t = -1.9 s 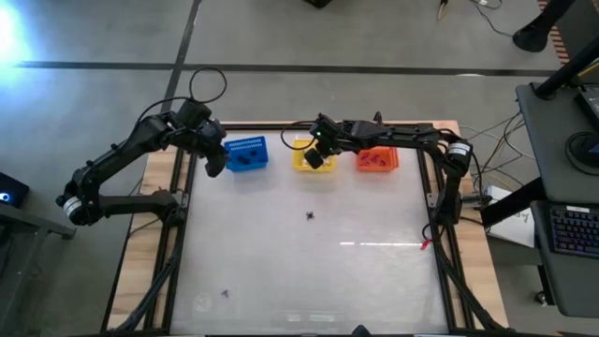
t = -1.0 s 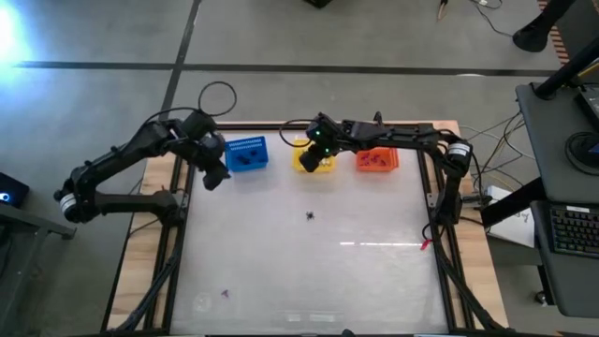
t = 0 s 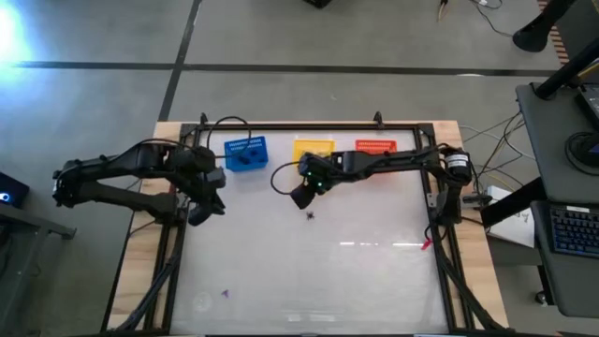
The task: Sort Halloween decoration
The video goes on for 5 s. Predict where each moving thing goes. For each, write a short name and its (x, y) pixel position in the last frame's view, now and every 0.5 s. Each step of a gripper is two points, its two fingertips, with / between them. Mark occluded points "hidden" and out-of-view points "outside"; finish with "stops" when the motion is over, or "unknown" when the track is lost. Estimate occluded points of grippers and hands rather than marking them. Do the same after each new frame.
robot's right gripper: (298, 194)/(304, 189) (303, 210)/(311, 206) (307, 218)/(315, 215) (310, 217)/(313, 216) (311, 216)/(311, 216) (302, 212)/(302, 212) (307, 212)/(312, 208) (309, 214)/(317, 209) (310, 215)/(318, 211) (310, 216)/(318, 212) (314, 221)/(323, 216)

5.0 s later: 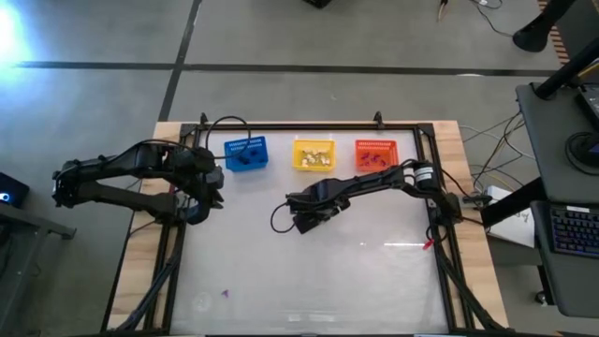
robot's left gripper: (222, 203)/(222, 207) (223, 202)/(223, 207) (223, 202)/(223, 207) (224, 202)/(224, 206) (225, 194)/(226, 199) (225, 183)/(226, 188) (225, 183)/(227, 188) (225, 183)/(227, 187) (226, 183)/(228, 188) (228, 207)/(229, 211) (220, 231)/(221, 239)
robot's right gripper: (314, 221)/(323, 216) (316, 220)/(325, 215) (319, 218)/(319, 218) (303, 211)/(303, 211) (284, 174)/(284, 174) (268, 157)/(269, 157) (260, 147)/(260, 147) (257, 148)/(258, 148) (258, 150)/(261, 147) (277, 137)/(281, 133) (298, 122)/(303, 118)

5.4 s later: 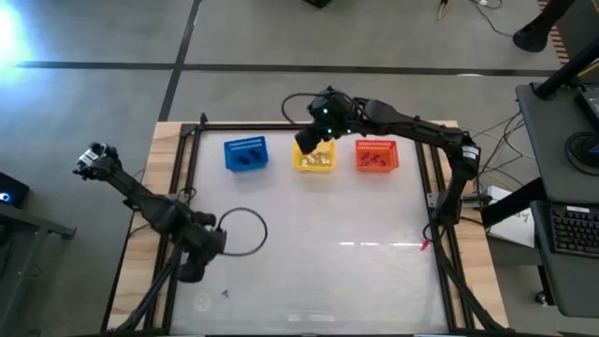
small purple decoration: (225, 294) hidden hidden hidden hidden hidden hidden hidden hidden hidden (257, 225)
robot's left gripper: (210, 253)/(207, 263) (218, 269)/(214, 279) (223, 281)/(219, 291) (226, 285)/(222, 295) (226, 288)/(223, 298) (224, 288)/(223, 299) (222, 288)/(222, 294) (227, 297)/(227, 297) (233, 294)/(233, 294) (241, 269)/(241, 269) (254, 224)/(254, 224)
robot's right gripper: (301, 136)/(306, 132) (305, 153)/(310, 149) (310, 157)/(315, 153) (308, 165)/(313, 161) (308, 166)/(313, 161) (308, 168)/(313, 163) (308, 169)/(313, 165) (308, 169)/(313, 165) (308, 169)/(313, 165) stops

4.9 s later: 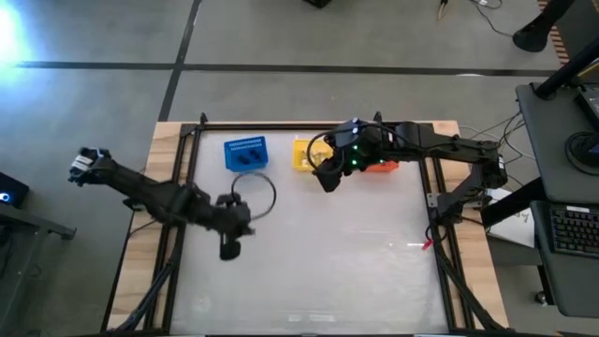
small purple decoration: (256, 232) (264, 194) hidden hidden hidden hidden hidden hidden hidden hidden hidden
robot's left gripper: (252, 234)/(252, 234) (262, 194)/(262, 194) (267, 182)/(267, 182) (269, 181)/(269, 181) (271, 180)/(271, 180) (271, 179)/(271, 179) (271, 176)/(271, 176) (270, 175)/(270, 177) (268, 174)/(270, 180) (264, 176)/(265, 183) (259, 175)/(260, 181)
robot's right gripper: (314, 173)/(319, 168) (295, 178)/(301, 171) (274, 181)/(278, 175) (271, 181)/(275, 175) (269, 181)/(273, 176) (271, 179)/(272, 178) (271, 178)/(272, 177) (271, 177)/(272, 175) (280, 175)/(281, 173) (325, 161)/(326, 159) (347, 148)/(348, 147)

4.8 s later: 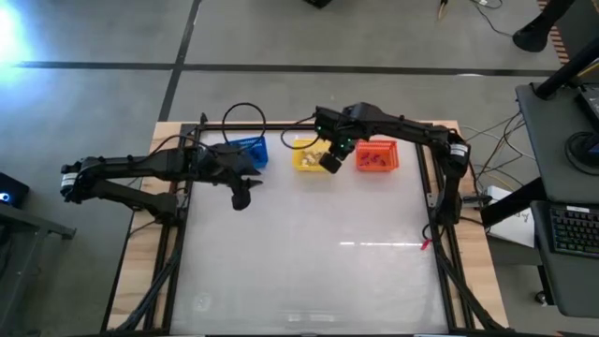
robot's left gripper: (261, 175)/(262, 182) (256, 171)/(258, 178) (256, 171)/(258, 177) (259, 169)/(261, 176) (252, 168)/(253, 174) (239, 173)/(238, 179) (233, 187)/(232, 193) (231, 189)/(229, 195) stops
robot's right gripper: (337, 153)/(338, 152) (362, 146)/(363, 144) (377, 155)/(378, 153) (367, 161)/(372, 157) (338, 156)/(341, 151) (352, 157)/(355, 153) (366, 170)/(365, 163) (375, 196)/(371, 189) (376, 209)/(373, 202) (374, 205)/(372, 197) (382, 196)/(380, 188)

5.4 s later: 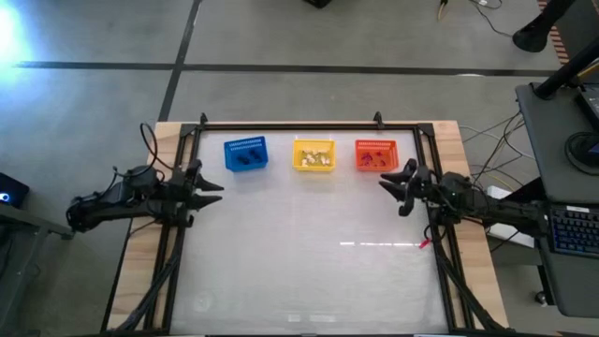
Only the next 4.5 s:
robot's left gripper: (225, 191)/(223, 198) (228, 193)/(226, 200) (232, 194)/(230, 201) (237, 199)/(235, 205) stops

